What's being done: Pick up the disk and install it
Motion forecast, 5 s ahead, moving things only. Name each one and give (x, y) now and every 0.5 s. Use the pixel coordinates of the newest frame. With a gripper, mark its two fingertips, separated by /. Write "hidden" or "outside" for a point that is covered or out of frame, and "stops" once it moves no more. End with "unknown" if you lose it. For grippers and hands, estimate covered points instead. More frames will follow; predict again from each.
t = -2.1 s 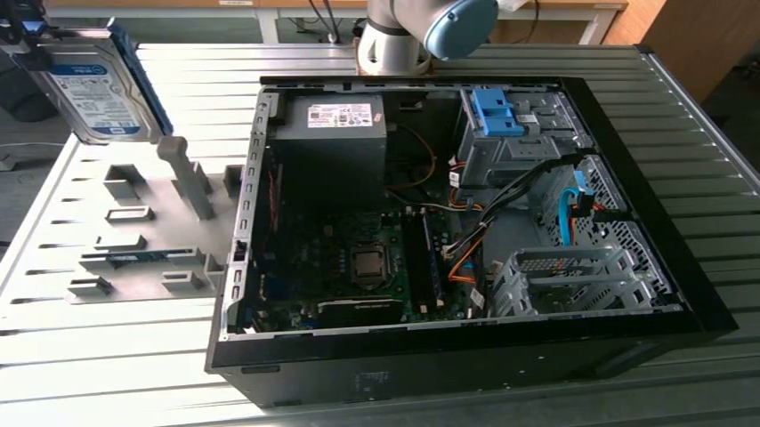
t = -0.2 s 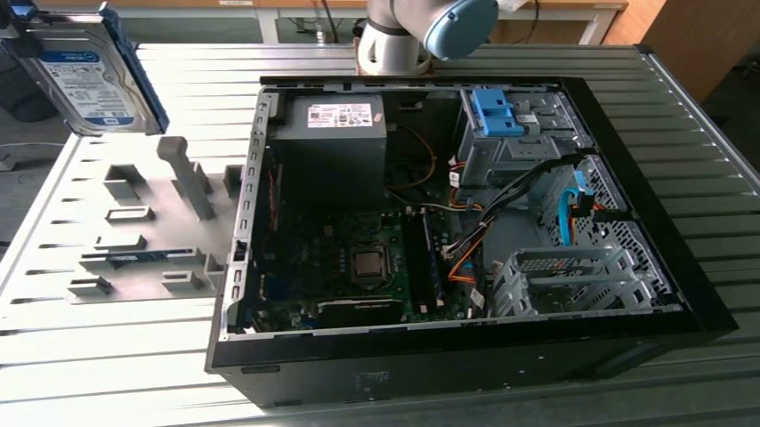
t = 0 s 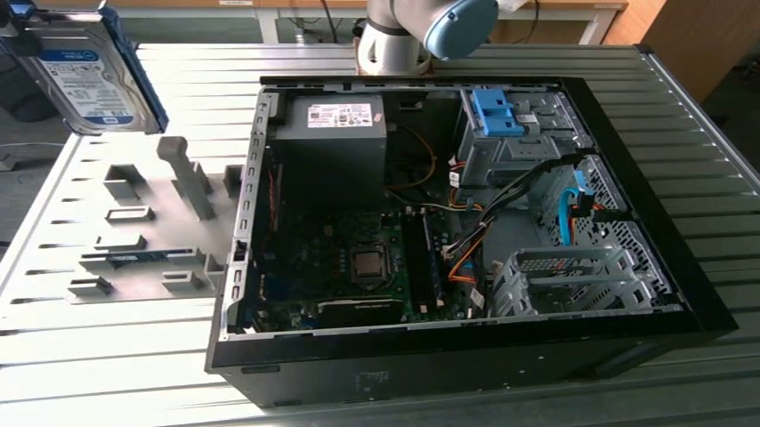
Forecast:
hard disk drive: (88, 72) (85, 69) (82, 64) (78, 59) (74, 52) (70, 46) (67, 40) (64, 35) (62, 31) (60, 27) (58, 23)
robot gripper: (28, 51)/(39, 38) (25, 46)/(36, 33) (21, 40)/(32, 27) (17, 33)/(28, 20) (12, 25)/(22, 12) (6, 14)/(16, 5) (1, 5)/(11, 0) outside outside outside outside

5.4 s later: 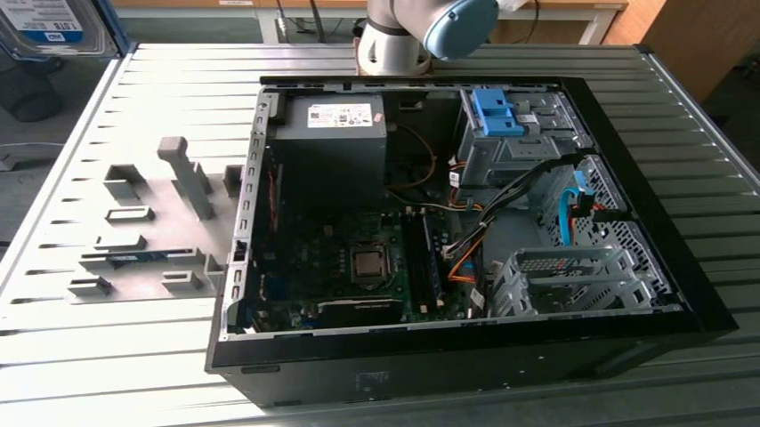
hard disk drive: (57, 20) (58, 20) (59, 20) (62, 20) (65, 20) (68, 20) (74, 20) (79, 20) (83, 20) (87, 20) (91, 20)

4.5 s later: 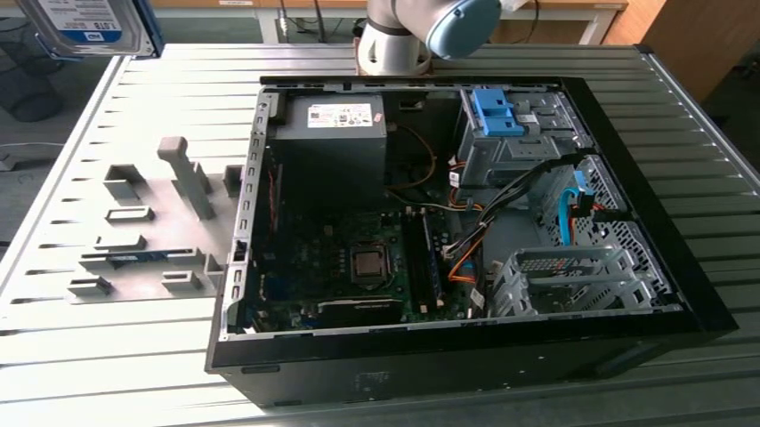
hard disk drive: (87, 20) (91, 20) (97, 20) (102, 20) (107, 20) (112, 20) (117, 20) (123, 20) (129, 20) (136, 20) (144, 20)

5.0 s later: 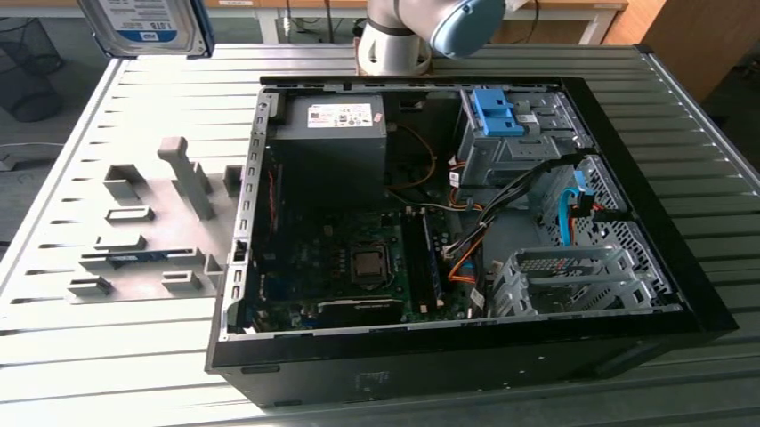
hard disk drive: (144, 20) (145, 20) (146, 21) (153, 21) (159, 21) (166, 21) (173, 21) (179, 21) (185, 21) (190, 21) (196, 21)

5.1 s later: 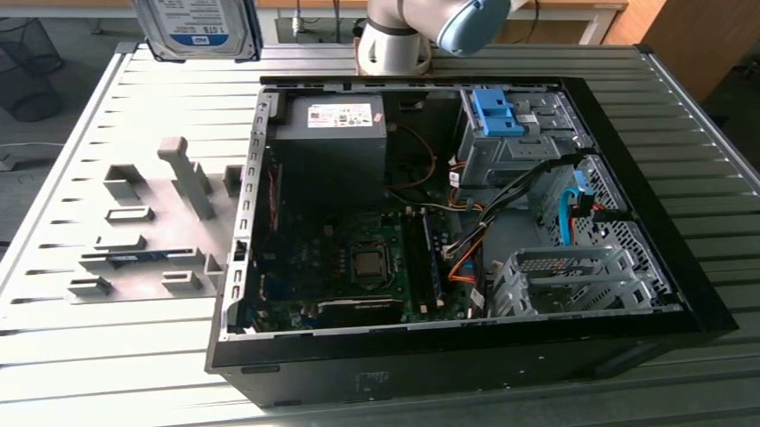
hard disk drive: (197, 21) (204, 21) (211, 21) (216, 21) (222, 21) (228, 21) (237, 21) (247, 21) (253, 21) (258, 21) (264, 21)

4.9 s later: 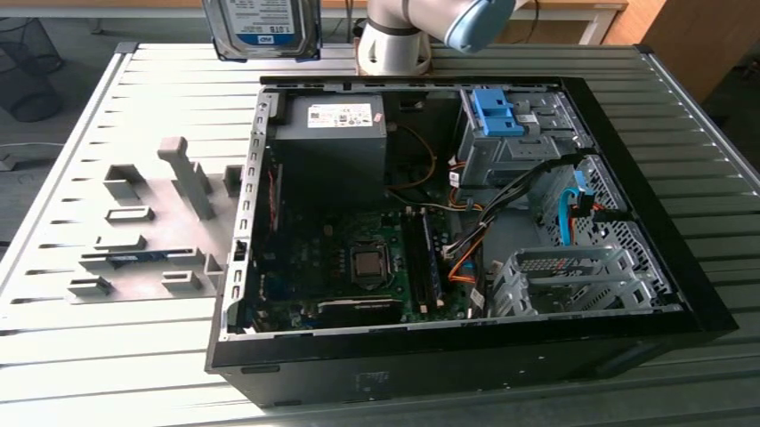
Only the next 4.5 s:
hard disk drive: (262, 21) (271, 21) (280, 21) (288, 21) (297, 21) (305, 21) (314, 21) (322, 21) stops

